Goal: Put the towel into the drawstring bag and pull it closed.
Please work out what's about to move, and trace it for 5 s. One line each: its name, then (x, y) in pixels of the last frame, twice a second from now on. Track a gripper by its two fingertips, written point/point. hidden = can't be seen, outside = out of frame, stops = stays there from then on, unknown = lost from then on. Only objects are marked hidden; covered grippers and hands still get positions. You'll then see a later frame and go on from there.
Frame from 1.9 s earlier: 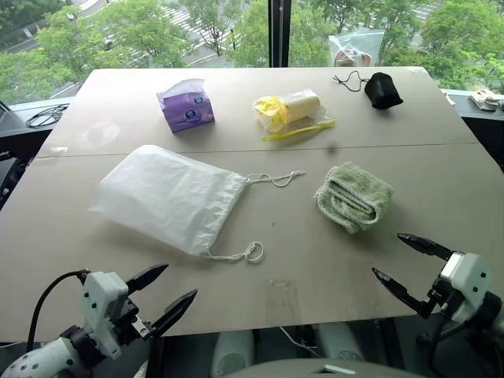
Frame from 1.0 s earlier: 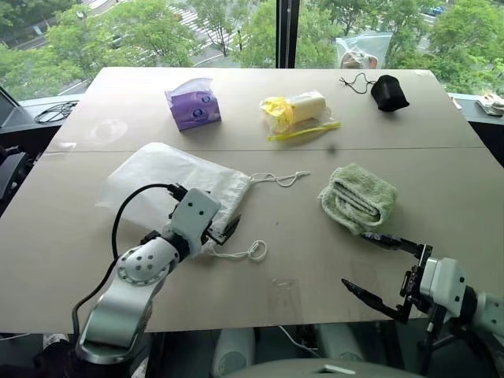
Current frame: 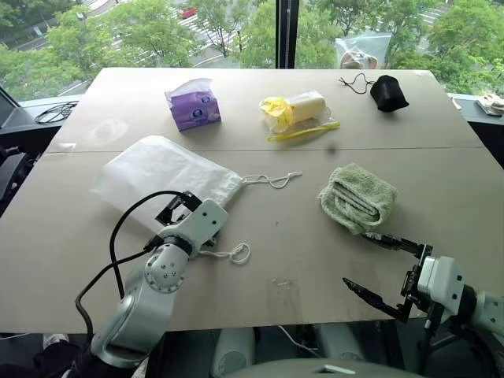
white drawstring bag: (169, 190) (169, 179) (169, 167) (173, 160) (171, 165) (169, 168) (171, 168) (181, 170) (186, 175) (196, 179) (195, 183)
folded green towel: (355, 197) (355, 197) (355, 197) (355, 197) (355, 197) (355, 197) (355, 197) (351, 196) (347, 205) (281, 191) (255, 204)
left gripper: (201, 205)/(213, 214) (198, 192)/(206, 198) (195, 179)/(199, 183) (192, 171)/(196, 174) (187, 186)/(197, 195) (179, 193)/(194, 206) (185, 189)/(192, 193) (206, 181)/(210, 182) (213, 183)/(215, 184) (229, 188)/(232, 190) (237, 184)/(240, 186)
right gripper: (361, 234)/(343, 278) (363, 222)/(342, 261) (364, 210)/(342, 245) (364, 201)/(340, 233) (348, 213)/(327, 250) (338, 219)/(320, 259) (344, 206)/(324, 240) (356, 176)/(342, 198) (349, 189)/(342, 201) (281, 180)/(275, 189) (250, 197)/(246, 206)

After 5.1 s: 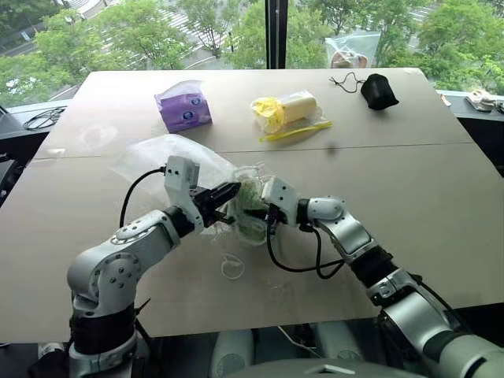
white drawstring bag: (194, 183) (194, 158) (195, 153) (192, 156) (184, 161) (188, 174) (184, 174) (171, 164) (162, 161) (166, 161) (170, 159)
folded green towel: (252, 209) (242, 204) (242, 201) (244, 201) (239, 202) (245, 211) (242, 209) (232, 201) (221, 194) (217, 194) (217, 189)
left gripper: (238, 183)/(241, 184) (245, 210)/(249, 213) (248, 223)/(251, 225) (253, 215)/(256, 218) (233, 203)/(236, 206) (231, 199)/(233, 201) (233, 205)/(236, 206) (232, 212)/(235, 214) (236, 216)/(239, 218) (247, 216)/(250, 219) (252, 212)/(255, 214)
right gripper: (247, 202)/(243, 211) (237, 198)/(235, 206) (239, 195)/(237, 203) (239, 194)/(236, 201) (240, 195)/(238, 199) (238, 203)/(235, 207) (236, 206)/(233, 210) (242, 202)/(239, 206) (238, 198)/(235, 201) (228, 192)/(226, 197) (226, 181)/(223, 190)

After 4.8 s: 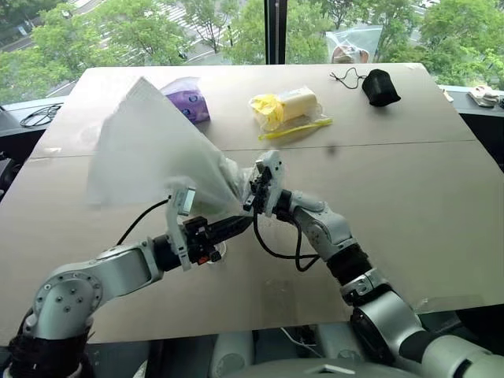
white drawstring bag: (163, 159) (181, 160) (201, 159) (209, 158) (204, 159) (200, 161) (199, 163) (198, 121) (201, 66) (240, 125) (279, 185)
folded green towel: (214, 191) (221, 187) (226, 181) (221, 178) (210, 179) (206, 183) (207, 186) (207, 140) (221, 103) (249, 148) (277, 193)
left gripper: (250, 216)/(254, 218) (254, 205)/(258, 208) (231, 173)/(234, 175) (214, 156)/(217, 158) (197, 157)/(201, 160) (165, 191)/(177, 195) (172, 220)/(184, 223) (144, 139)/(149, 141) (70, 22)/(76, 25) (147, 112)/(151, 115) (223, 202)/(227, 205)
right gripper: (222, 183)/(220, 190) (232, 178)/(228, 189) (258, 177)/(242, 194) (282, 165)/(261, 187) (278, 164)/(268, 177) (278, 169)/(275, 174) (286, 172)/(283, 175) (305, 93)/(301, 97) outside outside (343, 222)/(338, 232)

